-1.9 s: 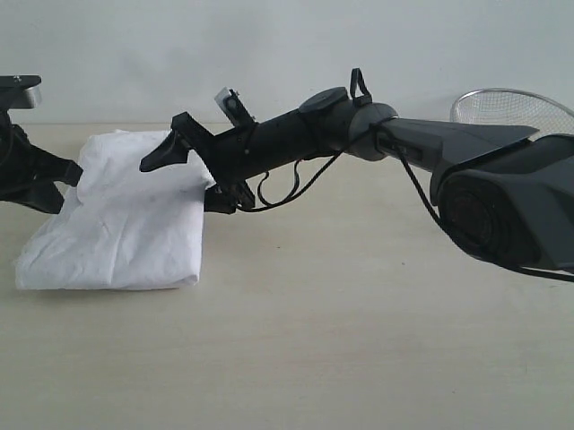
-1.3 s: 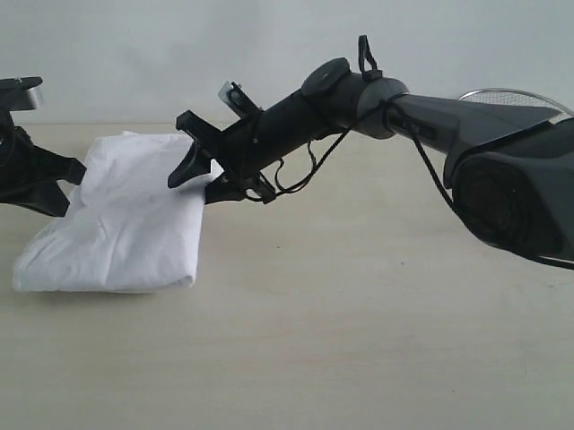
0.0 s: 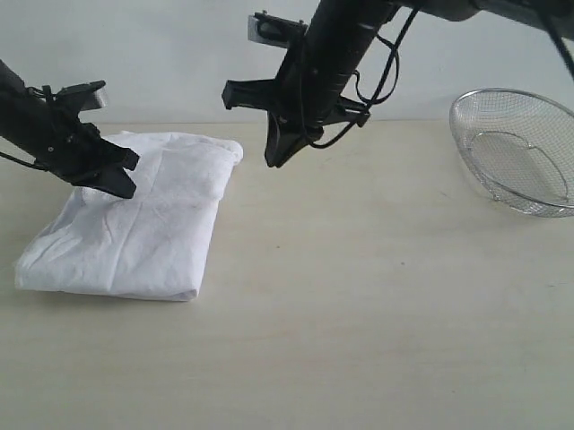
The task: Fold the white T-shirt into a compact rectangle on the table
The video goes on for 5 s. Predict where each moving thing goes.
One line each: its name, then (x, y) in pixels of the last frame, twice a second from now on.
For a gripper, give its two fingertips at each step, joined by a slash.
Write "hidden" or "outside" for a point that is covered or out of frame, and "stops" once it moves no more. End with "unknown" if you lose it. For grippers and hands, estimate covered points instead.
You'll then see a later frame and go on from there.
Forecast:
white T-shirt: (139, 220) (134, 219) (119, 216) stops
robot's left gripper: (133, 192)/(136, 192) (117, 203)/(120, 203) (93, 204)/(96, 204) (102, 167)/(104, 166) (83, 110)/(85, 109) (42, 51)/(44, 49) (130, 162)/(132, 162) (102, 140)/(104, 140) (90, 158)/(91, 160) outside outside
robot's right gripper: (273, 161)/(273, 161) (313, 209)/(313, 209) (312, 206)/(312, 206) (309, 196)/(309, 196) (349, 179)/(349, 179) (439, 174)/(439, 174) (556, 167)/(556, 167) (560, 213)/(560, 213) (560, 213)/(560, 213) (563, 208)/(563, 208) (564, 206)/(564, 206)

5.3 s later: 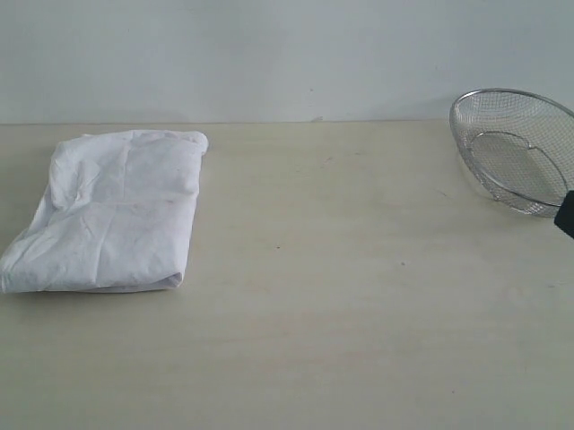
robot's right gripper: (564, 206)/(564, 206) (564, 206)/(564, 206) (567, 204)/(567, 204) outside outside outside outside stops

